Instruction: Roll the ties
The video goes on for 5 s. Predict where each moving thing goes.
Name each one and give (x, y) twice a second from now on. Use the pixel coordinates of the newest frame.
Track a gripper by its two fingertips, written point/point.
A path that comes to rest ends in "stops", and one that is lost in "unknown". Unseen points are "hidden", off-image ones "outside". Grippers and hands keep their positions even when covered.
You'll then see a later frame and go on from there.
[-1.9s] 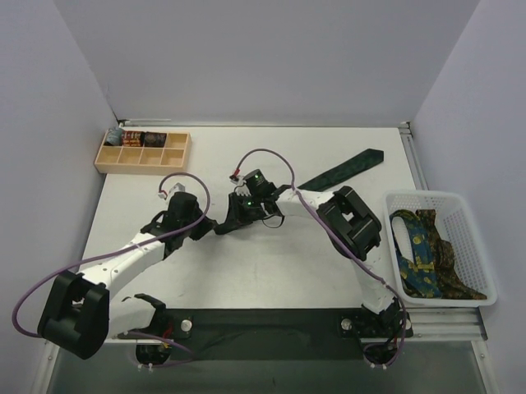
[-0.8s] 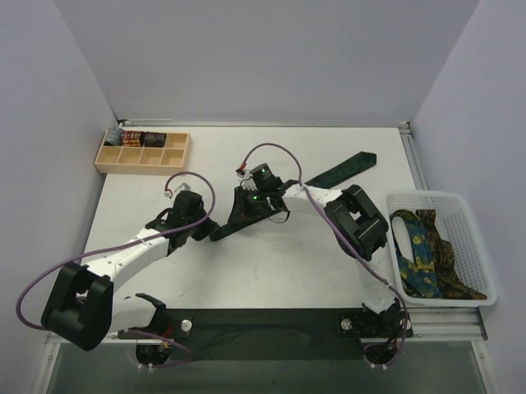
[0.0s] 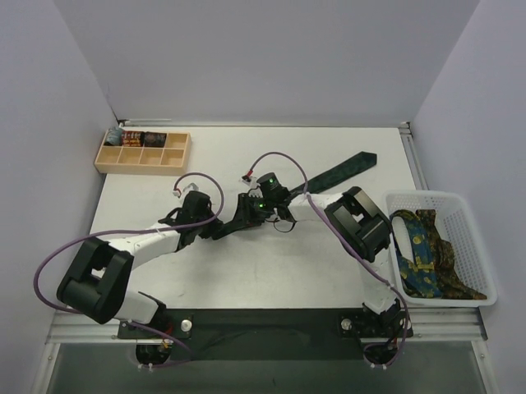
robot's left gripper: (222, 226)/(224, 225) (221, 229)/(226, 225) (219, 231)/(227, 225) (220, 232)/(228, 224) (220, 232)/(228, 225) (220, 233)/(229, 225) (220, 233)/(229, 225) (220, 232)/(229, 224) (208, 229)/(219, 220) (204, 243)/(215, 232) (210, 242)/(217, 235)
robot's right gripper: (230, 228)/(234, 228) (229, 225)/(233, 225) (228, 223)/(232, 223) (226, 220)/(229, 220) (222, 221)/(224, 221) (223, 227)/(225, 227) (224, 229)/(224, 229) stops

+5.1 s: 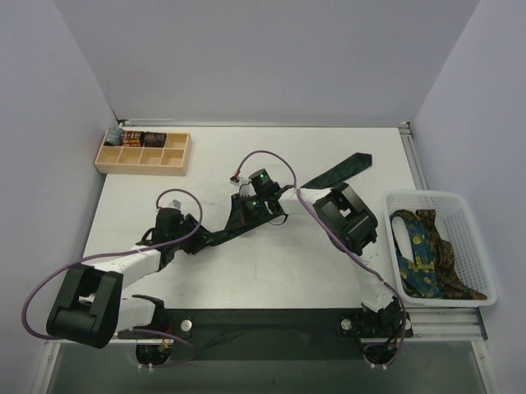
dark green tie: (295, 195) (291, 198) (273, 208) (272, 208) (272, 208) (275, 206) (278, 203) stops
robot's left gripper: (210, 242)/(216, 236) (207, 243)/(209, 241) (178, 245)/(181, 243) (174, 243)/(178, 243) (181, 237)/(185, 238) (193, 233)/(197, 234) (200, 233)/(204, 234) (204, 231)/(208, 232) (202, 226)/(206, 226) stops
robot's right gripper: (226, 231)/(226, 231) (227, 231)/(227, 231) (228, 228)/(231, 227) (234, 227)/(237, 226) (244, 227)/(246, 227) (246, 224)/(248, 224) (246, 227)/(248, 227) (247, 230)/(249, 231) (248, 226)/(250, 226) (245, 203)/(247, 203) (246, 211)/(248, 211)

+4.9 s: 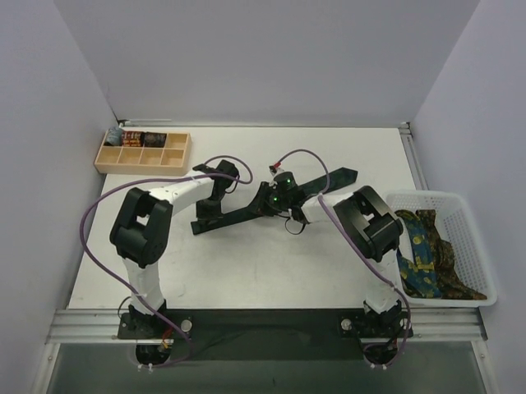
robot's left gripper: (202, 224)/(206, 224) (201, 226)/(211, 225) (201, 218)/(213, 217) (200, 217)/(207, 216) (199, 228)/(202, 227) (207, 229)/(209, 228) (208, 225)/(214, 222) (181, 233)/(198, 222) (189, 240)/(204, 229) (192, 241)/(207, 230) (198, 236)/(210, 227)
robot's right gripper: (246, 210)/(248, 211) (245, 211)/(247, 211) (246, 212)/(248, 213) (246, 216)/(248, 216) (243, 214)/(246, 214) (239, 219)/(241, 219) (233, 218)/(236, 218) (213, 220)/(219, 220) (212, 225)/(215, 225) (217, 225)/(217, 225) (217, 224)/(217, 224)

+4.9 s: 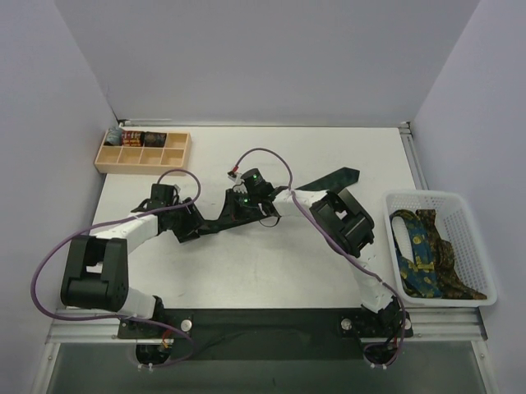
dark green tie: (283, 203) (283, 203) (283, 203) (284, 203) (276, 205) (269, 215) (268, 221) (268, 223) (273, 223) (276, 221) (277, 220)
robot's left gripper: (198, 236)/(211, 227) (197, 233)/(210, 225) (205, 233)/(213, 228) (209, 233)/(212, 231) (201, 236)/(204, 233) (183, 237)/(188, 234) (181, 227)/(186, 225) (183, 222)/(188, 221) (190, 214)/(194, 215) (198, 212)/(202, 214) (192, 215)/(196, 216)
robot's right gripper: (217, 224)/(217, 224) (218, 224)/(218, 224) (218, 225)/(218, 225) (223, 222)/(226, 222) (246, 214)/(252, 212) (241, 223)/(246, 222) (237, 225)/(242, 225) (239, 228)/(245, 228) (252, 229)/(259, 229) (268, 231)/(275, 232) (284, 217)/(290, 218)

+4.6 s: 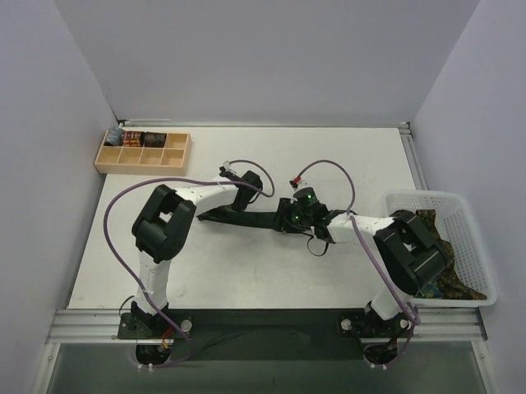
robot's left gripper: (198, 212)/(202, 213) (190, 215)/(194, 216) (191, 212)/(195, 214) (193, 209)/(197, 211) (197, 209)/(204, 213) (199, 208)/(210, 213) (202, 202)/(216, 207) (174, 195)/(191, 192) (191, 204)/(206, 203) (200, 200)/(212, 203) (203, 202)/(212, 206)
robot's right gripper: (272, 226)/(278, 227) (286, 216)/(293, 218) (288, 217)/(294, 218) (285, 216)/(291, 217) (285, 215)/(291, 217) (284, 215)/(290, 216) (284, 215)/(290, 216) (283, 215)/(290, 215) (282, 218)/(288, 219) stops

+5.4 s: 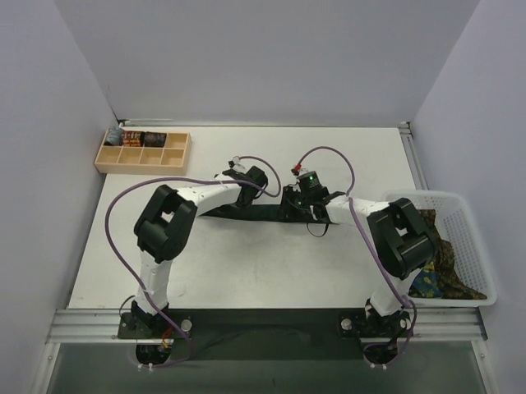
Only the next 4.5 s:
robot's left gripper: (200, 202)/(208, 206) (197, 203)/(203, 206) (201, 198)/(214, 203) (175, 199)/(186, 192) (194, 187)/(198, 180) (200, 202)/(201, 194) (198, 200)/(199, 191) (179, 177)/(189, 163) (158, 215)/(176, 201) (151, 228)/(172, 216)
robot's right gripper: (278, 217)/(284, 217) (278, 216)/(284, 217) (278, 216)/(284, 216) (277, 216)/(283, 217) (277, 217)/(283, 217) (277, 216)/(284, 217) (278, 216)/(284, 217) (267, 211)/(277, 208) (251, 216)/(259, 211) (242, 213)/(250, 208)

